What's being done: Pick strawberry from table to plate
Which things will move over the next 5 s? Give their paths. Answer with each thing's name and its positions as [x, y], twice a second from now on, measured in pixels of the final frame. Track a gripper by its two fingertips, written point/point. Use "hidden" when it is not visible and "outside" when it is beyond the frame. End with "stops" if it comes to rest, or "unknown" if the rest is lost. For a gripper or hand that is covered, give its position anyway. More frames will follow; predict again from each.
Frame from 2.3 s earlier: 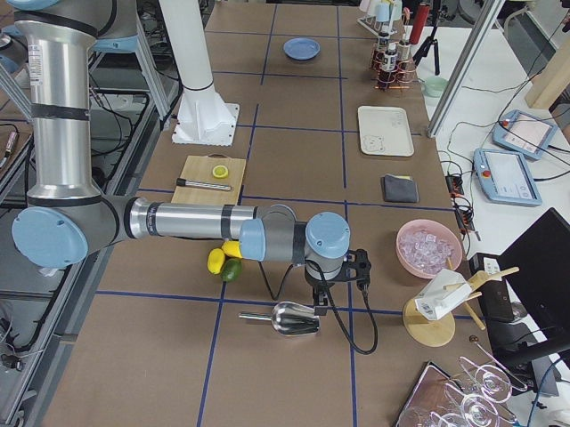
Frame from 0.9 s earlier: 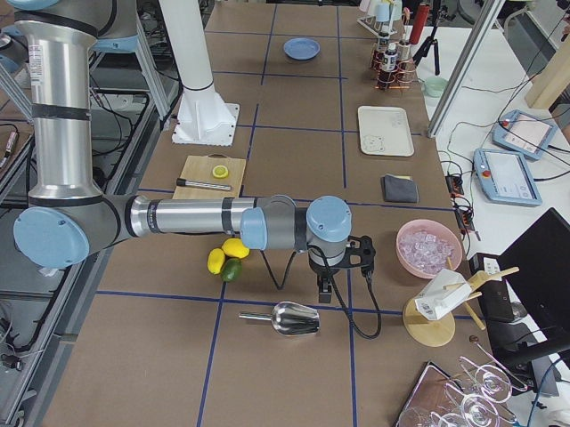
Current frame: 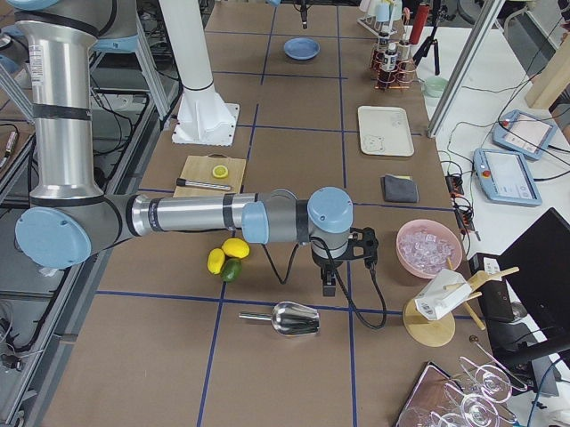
blue plate: [301, 48] [301, 48] [301, 48] [300, 48] [299, 49] [298, 50] [303, 59] [312, 73] [321, 87] [312, 105] [304, 116]
left gripper: [305, 28]/[305, 25] [302, 39]/[302, 36] [301, 41]/[301, 39] [301, 42]/[301, 40] [300, 42]/[300, 40] [299, 42]/[299, 40] [302, 50]/[302, 48] [309, 63]/[309, 61] [315, 77]/[315, 74] [306, 95]/[306, 93] [301, 101]/[300, 98]
right gripper: [330, 296]/[329, 286] [330, 295]/[329, 285] [330, 295]/[330, 284] [331, 293]/[330, 282] [333, 289]/[332, 278] [334, 285]/[333, 275] [335, 274]/[335, 264] [336, 258]/[336, 249] [336, 242]/[337, 234] [337, 234]/[338, 226] [336, 231]/[337, 223]

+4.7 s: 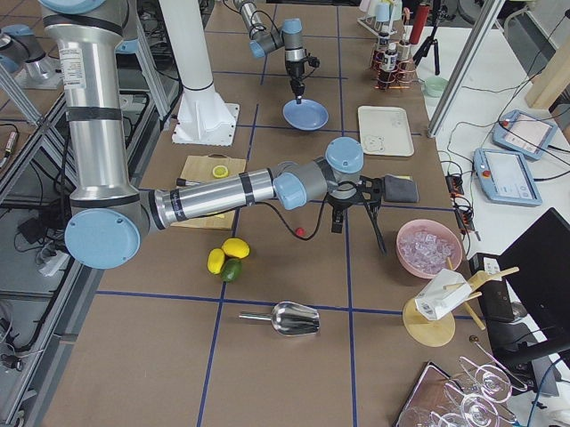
blue plate: [305, 114] [304, 118] [302, 122] stops
red strawberry: [300, 232] [300, 232] [300, 232] [300, 232] [300, 232] [300, 232] [300, 232] [300, 232] [300, 232] [301, 230] [303, 219]
left gripper: [299, 104]/[299, 101] [302, 99]/[300, 96] [305, 94]/[300, 90] [309, 89]/[302, 84] [316, 81]/[309, 77] [324, 73]/[316, 69] [329, 68]/[321, 64] stops
right gripper: [337, 232]/[338, 224] [335, 231]/[336, 223] [334, 230]/[334, 222] [331, 229]/[332, 221] [322, 233]/[322, 225] [312, 236]/[313, 228] [305, 238]/[306, 230] [305, 237]/[306, 230] [304, 236]/[305, 230] [303, 234]/[304, 230] [306, 223]/[307, 218]

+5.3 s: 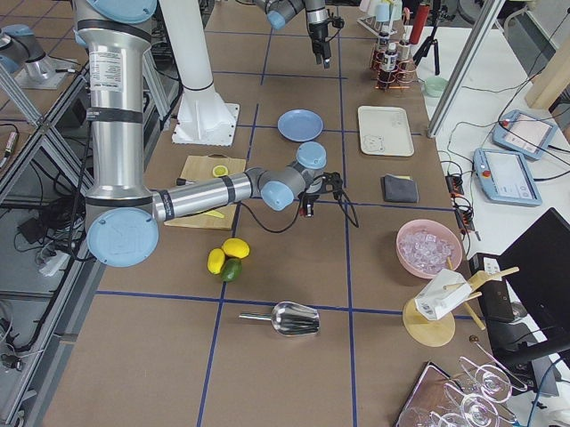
red strawberry: [305, 212] [312, 165] [320, 119] [309, 122] [302, 125] stops
left gripper: [327, 68]/[319, 64] [333, 52]/[327, 49] [338, 37]/[336, 34] [339, 36]/[337, 33] [340, 36]/[338, 32] outside outside outside outside outside outside
right gripper: [307, 216]/[308, 212] [314, 169]/[315, 165] [321, 123]/[322, 118] [310, 126]/[311, 121] [305, 131]/[307, 126] [318, 140]/[321, 134] [330, 149]/[335, 143] [337, 177]/[342, 170] [336, 231]/[341, 223] [334, 285]/[340, 275] [331, 313]/[336, 303]

